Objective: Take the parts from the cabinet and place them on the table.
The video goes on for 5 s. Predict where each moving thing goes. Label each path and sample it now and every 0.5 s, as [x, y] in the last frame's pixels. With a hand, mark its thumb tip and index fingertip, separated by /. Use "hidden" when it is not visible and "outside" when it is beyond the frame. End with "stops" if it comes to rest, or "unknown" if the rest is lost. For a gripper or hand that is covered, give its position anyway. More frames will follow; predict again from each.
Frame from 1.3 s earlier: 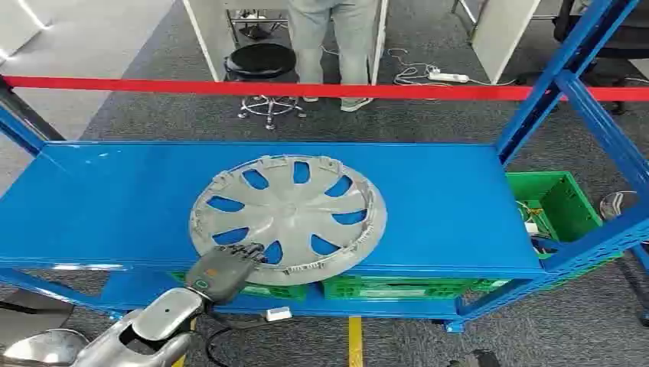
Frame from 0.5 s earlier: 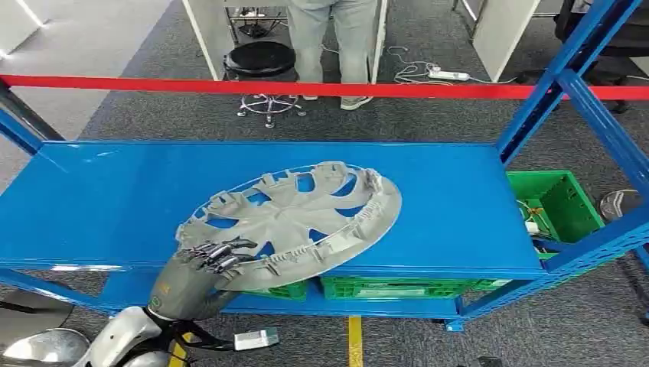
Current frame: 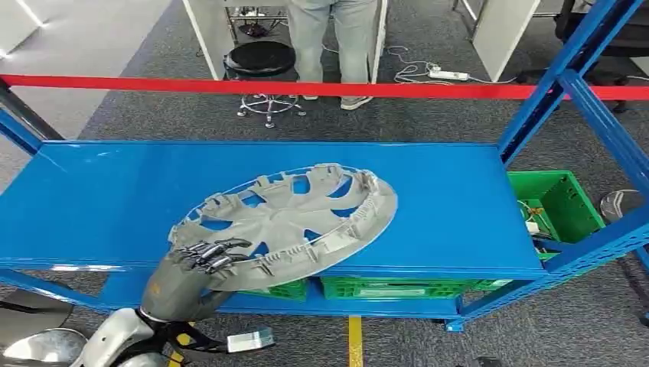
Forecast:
gray plastic hubcap: [284, 227] [288, 247] [291, 268] [295, 288] [304, 298] [313, 308] [321, 317] [316, 314] [322, 313] [321, 311] [325, 308]
left robot hand: [237, 283]/[250, 256] [232, 292]/[247, 264] [226, 301]/[244, 271] [220, 310]/[241, 278] [214, 306]/[238, 274] [209, 301]/[234, 270] [203, 297]/[230, 267] [189, 288]/[207, 255] [194, 286]/[213, 254] stops

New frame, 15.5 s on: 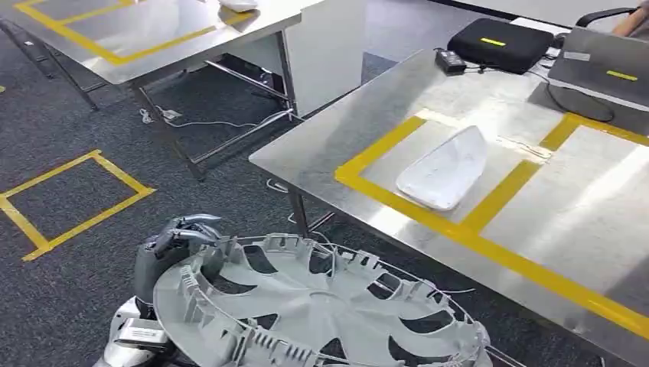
gray plastic hubcap: [322, 313] [334, 307] [352, 301] [384, 303] [397, 319] [407, 324] [415, 326] stops
left robot hand: [198, 277]/[218, 241] [197, 274]/[215, 238] [203, 273]/[223, 238] [219, 276]/[238, 243] [233, 280]/[252, 248] [245, 282]/[264, 251] [256, 284]/[275, 252] [260, 285]/[279, 253] [263, 286]/[281, 254] stops

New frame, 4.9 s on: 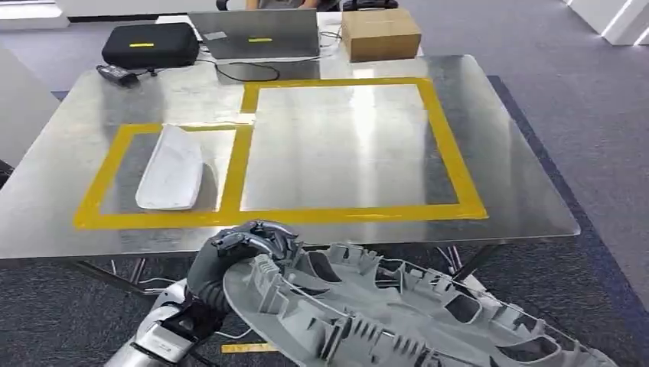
gray plastic hubcap: [419, 327] [413, 327] [408, 327] [405, 328] [404, 328] [406, 325] [410, 321] [423, 292] [407, 235] [398, 234] [400, 259]
left robot hand: [267, 286]/[284, 254] [269, 286]/[285, 254] [271, 287]/[286, 254] [273, 286]/[289, 253] [276, 287]/[292, 252] [284, 284]/[304, 251] [295, 279]/[320, 248] [300, 267]/[315, 233] [275, 247]/[282, 214] [275, 252]/[279, 220] [301, 273]/[311, 245]

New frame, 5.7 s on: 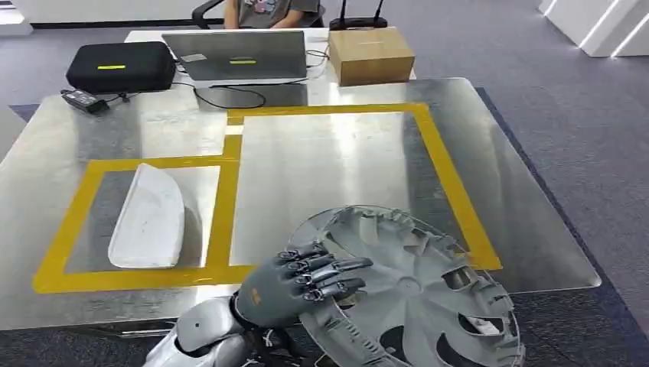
gray plastic hubcap: [405, 296] [389, 289] [423, 286] [456, 284] [459, 284] [460, 275] [414, 214] [376, 189] [353, 173] [353, 177] [354, 181]
left robot hand: [343, 304]/[365, 284] [334, 297]/[357, 277] [353, 298]/[373, 280] [372, 298]/[389, 283] [374, 297]/[390, 283] [383, 287]/[398, 273] [361, 238]/[372, 223] [327, 219]/[337, 203] [306, 207]/[316, 191] [307, 215]/[320, 192] [310, 225]/[329, 195]

